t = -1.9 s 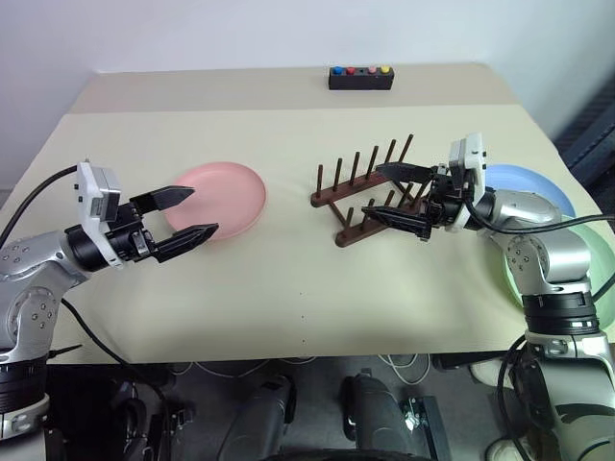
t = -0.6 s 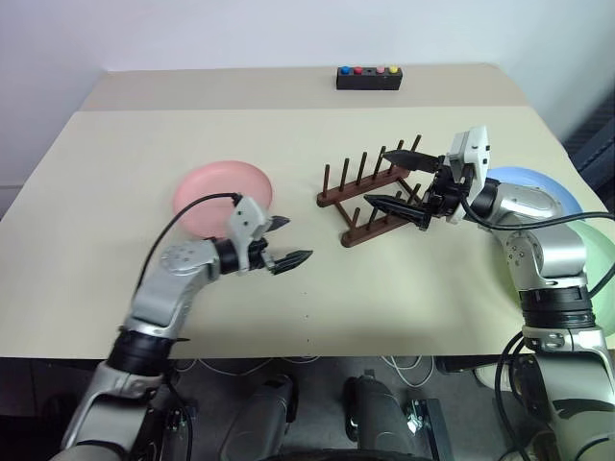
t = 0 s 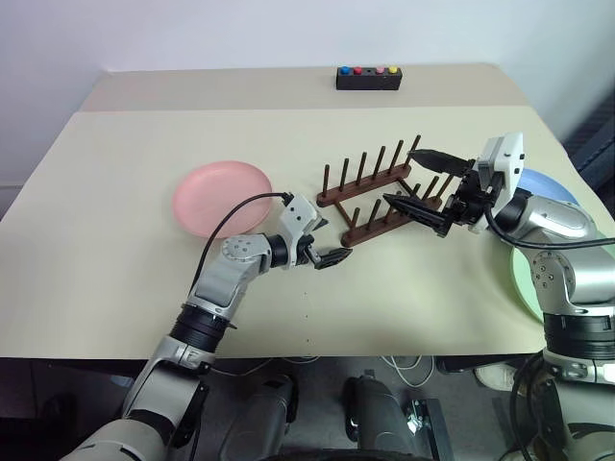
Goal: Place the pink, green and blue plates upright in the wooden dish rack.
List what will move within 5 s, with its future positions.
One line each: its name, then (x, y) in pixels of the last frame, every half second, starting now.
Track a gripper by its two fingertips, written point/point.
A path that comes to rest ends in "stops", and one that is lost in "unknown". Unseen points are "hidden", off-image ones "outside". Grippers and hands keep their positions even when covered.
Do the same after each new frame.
wooden dish rack: (377, 194) (379, 189) (370, 193) (394, 223) (393, 232) (391, 233) (391, 233) (387, 225) (378, 203) (369, 185) (370, 185)
left gripper: (329, 222)/(353, 250) (354, 229)/(364, 237) (332, 229)/(340, 241) (337, 248)/(347, 267) (342, 250)/(352, 279) (336, 231)/(342, 250) (337, 271)/(341, 278) (335, 279)/(339, 282) (318, 238)/(321, 241) (303, 204)/(306, 206) (330, 227)/(333, 231)
right gripper: (406, 153)/(382, 195) (409, 152)/(382, 193) (432, 159)/(411, 200) (479, 189)/(463, 231) (485, 194)/(470, 237) (465, 208)/(458, 237) (437, 259)/(435, 270) (416, 274)/(415, 277) (398, 239)/(397, 243) (383, 214)/(382, 217) (387, 219)/(385, 222)

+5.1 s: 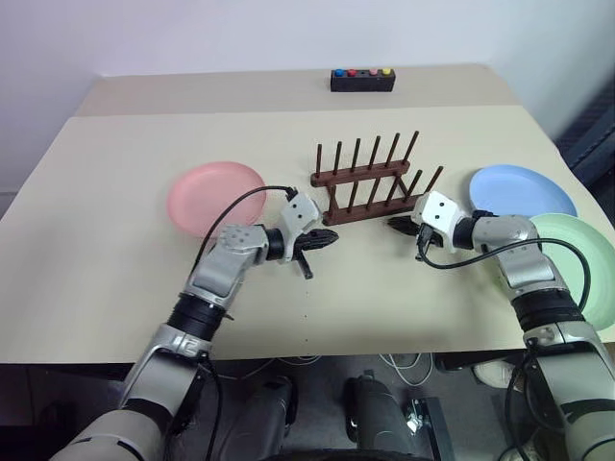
wooden dish rack: (370, 184) (368, 180) (369, 174) (367, 173) stops
green plate: (567, 273) (562, 270) stops
left gripper: (336, 233)/(339, 237) (336, 210)/(339, 213) (325, 204)/(328, 207) (308, 193)/(311, 196) (227, 165)/(231, 165) (106, 191)/(110, 185) (148, 213)/(153, 206) (177, 211)/(185, 205) (174, 207)/(180, 201) (175, 205)/(178, 198) (158, 228)/(178, 208)
right gripper: (388, 220)/(386, 223) (396, 211)/(394, 214) (399, 209)/(397, 212) (407, 199)/(405, 204) (392, 178)/(388, 193) (393, 153)/(388, 196) (383, 150)/(377, 199) (381, 150)/(373, 199) stops

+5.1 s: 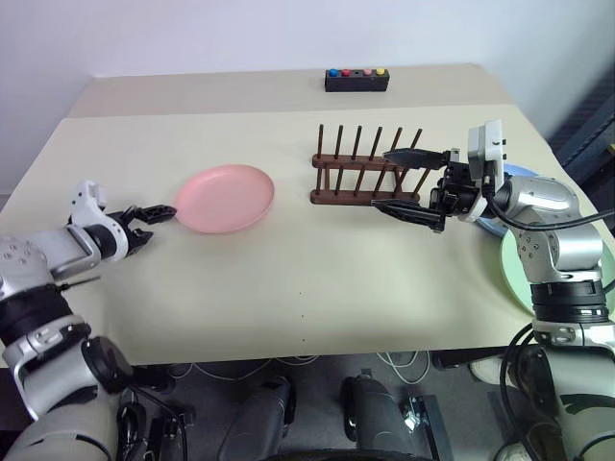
pink plate: (224, 198) (220, 205) (219, 205) (223, 205) (224, 182) (217, 122) (212, 70) (228, 68) (255, 75) (275, 80) (306, 58)
left gripper: (154, 233)/(178, 210) (143, 224)/(173, 202) (159, 222)/(187, 203) (171, 220)/(185, 211) (179, 198)/(184, 194) (177, 157)/(182, 153) (183, 129)/(188, 125) (197, 127)/(201, 123) (216, 131)/(220, 127) (229, 129)/(234, 124) (235, 129)/(247, 117)
right gripper: (382, 155)/(370, 203) (381, 158)/(368, 204) (380, 160)/(368, 206) (381, 163)/(370, 208) (379, 164)/(367, 210) (361, 157)/(350, 209) (301, 128)/(296, 193) (281, 128)/(289, 177) (280, 122)/(287, 159) (294, 145)/(298, 157) (304, 127)/(306, 133)

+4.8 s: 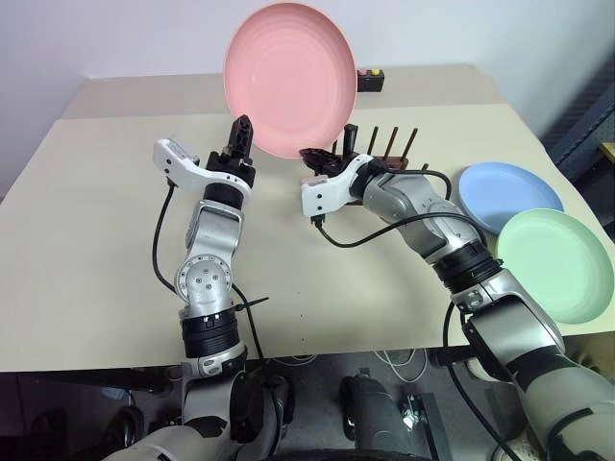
pink plate: (290, 81) (329, 23) (389, 10) (434, 48) (439, 76) (438, 88) (434, 106) (421, 130) (418, 135) stops
left gripper: (238, 123)/(245, 115) (230, 137)/(251, 121) (229, 159)/(254, 165) (240, 187)/(254, 210) (236, 177)/(250, 214) (232, 169)/(248, 211) (232, 168)/(248, 210) (232, 168)/(248, 210) (234, 169)/(250, 212) (242, 171)/(257, 213) (259, 196)/(268, 241)
right gripper: (299, 152)/(303, 157) (311, 91)/(311, 97) (379, 33)/(385, 32) (441, 49)/(446, 48) (450, 73)/(455, 72) (451, 84)/(456, 83) (449, 101)/(454, 100) (446, 114)/(451, 112) (453, 106)/(461, 104) (485, 83)/(500, 81) (503, 132)/(530, 121)

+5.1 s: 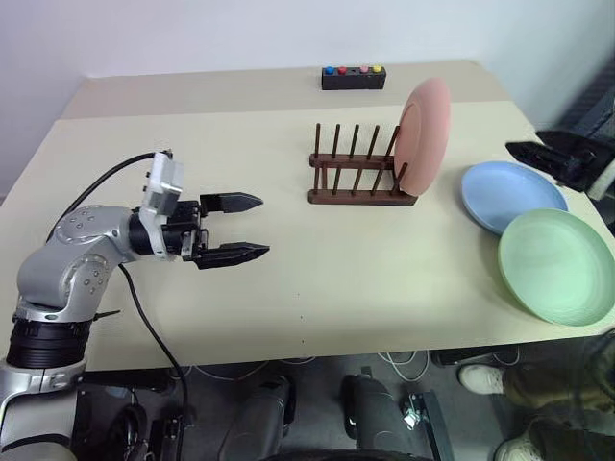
green plate: (558, 267) (556, 266) (556, 266) (556, 267) (551, 256) (572, 112) (533, 0) (417, 48) (382, 83) (388, 100) (382, 119)
left gripper: (263, 202)/(270, 248) (296, 199)/(298, 245) (301, 201)/(302, 246) (303, 202)/(304, 247) (300, 198)/(303, 243) (297, 191)/(302, 236) (279, 177)/(289, 220) (257, 181)/(272, 226) (251, 181)/(269, 226) stops
right gripper: (505, 145)/(535, 133) (515, 236)/(549, 222) (510, 274)/(532, 261) (504, 302)/(512, 294) (516, 293)/(525, 286) (553, 141)/(560, 137) outside (455, 21)/(461, 18) (408, 67)/(415, 65) (409, 85)/(415, 83) (398, 104)/(404, 102)

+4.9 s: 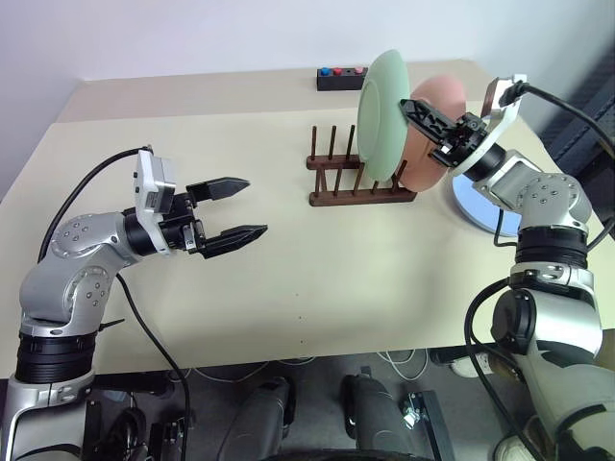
pink plate: (430, 133) (422, 133) (442, 136) (442, 136) (442, 136) (444, 137) (443, 136) (446, 137) (447, 137) (444, 136) (441, 133)
green plate: (383, 115) (377, 134) (377, 134) (377, 134) (377, 134) (378, 134) (378, 134) (379, 134) (380, 134) (382, 135) (391, 135)
blue plate: (505, 197) (505, 197) (505, 197) (505, 197) (505, 197) (516, 181) (527, 159) (510, 33) (412, 33) (349, 72) (335, 117)
left gripper: (251, 182)/(268, 227) (252, 184)/(269, 230) (252, 184)/(269, 230) (265, 192)/(281, 238) (279, 199)/(293, 246) (298, 210)/(315, 255) (312, 216)/(332, 259) (305, 204)/(327, 244) (256, 190)/(280, 228) (230, 185)/(256, 220) (228, 186)/(255, 222)
right gripper: (400, 102)/(406, 100) (390, 110)/(396, 109) (385, 114)/(394, 112) (431, 126)/(446, 110) (478, 137)/(499, 109) (496, 167)/(513, 145) (503, 176)/(512, 167) (528, 38)/(534, 37) (443, 17)/(449, 15) (369, 54)/(374, 52) (341, 109)/(347, 108)

